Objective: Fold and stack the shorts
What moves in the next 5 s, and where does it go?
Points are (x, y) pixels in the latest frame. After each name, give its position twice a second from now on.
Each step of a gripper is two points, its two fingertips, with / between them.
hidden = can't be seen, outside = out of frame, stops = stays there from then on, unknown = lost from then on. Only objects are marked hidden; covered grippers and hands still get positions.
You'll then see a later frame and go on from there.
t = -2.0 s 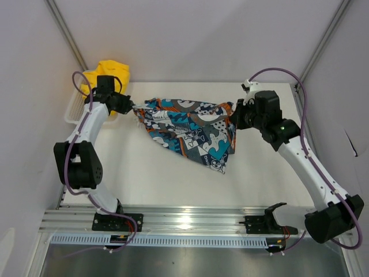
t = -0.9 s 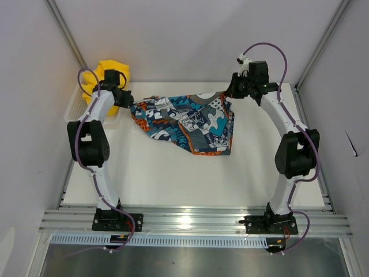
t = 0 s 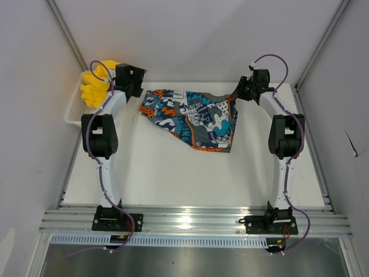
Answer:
patterned blue and orange shorts: (194, 117) (194, 117) (194, 117) (196, 118) (208, 126) (216, 129) stops
robot's left gripper: (142, 89)/(145, 72) (138, 94)/(146, 79) (144, 106)/(156, 94) (142, 106)/(155, 95) (141, 118)/(155, 108) (145, 133)/(159, 124) (149, 134)/(162, 126) (158, 137)/(171, 130) (162, 136)/(172, 130) (163, 137)/(174, 132) (166, 136)/(171, 134)
robot's right gripper: (233, 95)/(237, 96) (229, 96)/(242, 100) (196, 118)/(205, 118) (193, 135)/(198, 135) (221, 149)/(226, 149) (202, 128)/(212, 127) (175, 131)/(182, 130) (173, 134)/(173, 134) (172, 134)/(172, 134) (179, 123)/(186, 123) (188, 123)/(195, 123)

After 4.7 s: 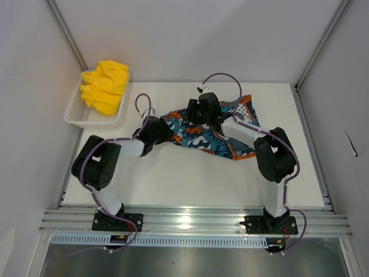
patterned blue and orange shorts: (217, 129) (217, 130) (216, 130) (216, 130) (220, 133) (224, 138) stops
robot's left gripper: (165, 136)/(173, 132) (165, 137)/(170, 135) (164, 143)/(179, 139) (154, 143)/(168, 137) (154, 147)/(167, 140) (156, 154)/(168, 147) (169, 148)/(180, 144) (176, 142)/(185, 138) (174, 149)/(183, 145) (176, 152)/(183, 148) (179, 151)/(179, 151)
robot's right gripper: (184, 117)/(191, 118) (187, 125)/(193, 126) (183, 131)/(190, 131) (173, 131)/(179, 130) (176, 135)/(181, 134) (187, 156)/(192, 154) (186, 156)/(191, 155) stops

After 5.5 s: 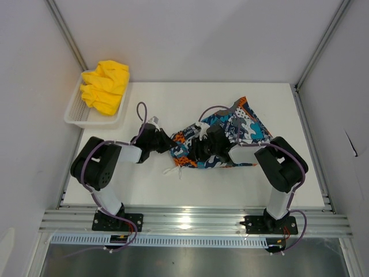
patterned blue and orange shorts: (227, 140) (224, 143) (223, 144) (222, 144) (222, 145) (222, 146) (222, 148) (217, 146) (207, 141) (198, 138) (194, 138)
robot's left gripper: (176, 145)/(176, 144) (177, 144)/(184, 140) (176, 149)/(182, 146) (178, 151)/(182, 148) (177, 150)/(183, 147) (178, 150)/(184, 147) (178, 151)/(181, 149) (177, 148)/(177, 148) (164, 134)/(165, 134) (153, 130)/(153, 130) (151, 128)/(151, 128)
robot's right gripper: (187, 157)/(193, 155) (184, 158)/(190, 155) (184, 156)/(189, 155) (182, 154)/(186, 153) (181, 161)/(185, 160) (178, 163)/(183, 162) (180, 162)/(185, 161) (199, 153)/(202, 152) (211, 155)/(211, 155) (230, 144)/(238, 147) (232, 150)/(240, 153)

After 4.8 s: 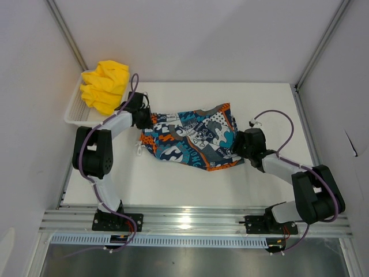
robot's left gripper: (152, 127)/(152, 127) (149, 128)/(149, 128) (148, 129)/(148, 129) (149, 129)/(149, 129) (150, 129)/(150, 129) (152, 131)/(152, 131) (152, 127)/(153, 127) (153, 123)/(153, 123) (154, 122)/(154, 122) (153, 121)/(153, 121) (151, 116)/(151, 116)
robot's right gripper: (232, 147)/(241, 150) (232, 152)/(239, 154) (235, 155)/(235, 155) (243, 152)/(243, 152) (240, 158)/(246, 160) (215, 128)/(223, 129) (224, 111)/(232, 112) (226, 108)/(227, 108) (229, 102)/(232, 102) (228, 107)/(233, 108) (198, 135)/(198, 135)

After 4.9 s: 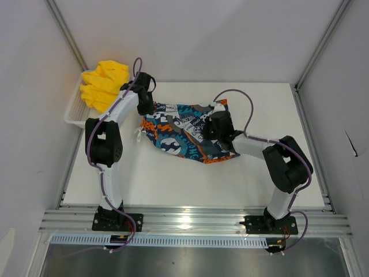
patterned blue and orange shorts: (192, 130) (185, 137) (179, 143) (175, 147) (177, 149) (178, 150) (180, 152) (183, 153) (189, 155) (194, 157) (197, 155)
robot's left gripper: (151, 116)/(151, 116) (149, 116)/(149, 116) (149, 119)/(149, 119) (151, 116)/(151, 115) (153, 117)/(154, 117) (160, 118)/(160, 118) (171, 124)/(171, 124) (177, 125)/(177, 125) (186, 132)/(186, 132) (200, 143)/(200, 143) (200, 141)/(219, 136)
robot's right gripper: (202, 131)/(202, 131) (189, 149)/(189, 149) (168, 154)/(168, 154) (160, 160)/(164, 159) (185, 146)/(188, 146) (193, 157)/(193, 157) (191, 156)/(191, 156) (195, 152)/(200, 152) (215, 145)/(221, 146) (220, 150)/(225, 151) (221, 150)/(226, 151)

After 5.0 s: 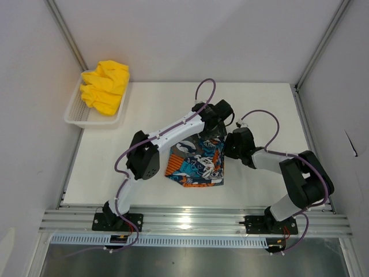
robot's left gripper: (199, 141)/(218, 137) (194, 127)/(216, 124) (196, 153)/(215, 157) (202, 155)/(221, 160) (201, 159)/(218, 164) (208, 164)/(216, 167) (207, 161)/(224, 169) (214, 171)/(223, 181) (211, 170)/(220, 181) (210, 172)/(216, 181) (212, 175)/(214, 177)
robot's right gripper: (221, 150)/(226, 151) (227, 143)/(237, 147) (219, 145)/(229, 149) (212, 141)/(223, 143) (214, 147)/(218, 148) (213, 146)/(213, 146) (208, 139)/(208, 139) (207, 138)/(207, 138) stops

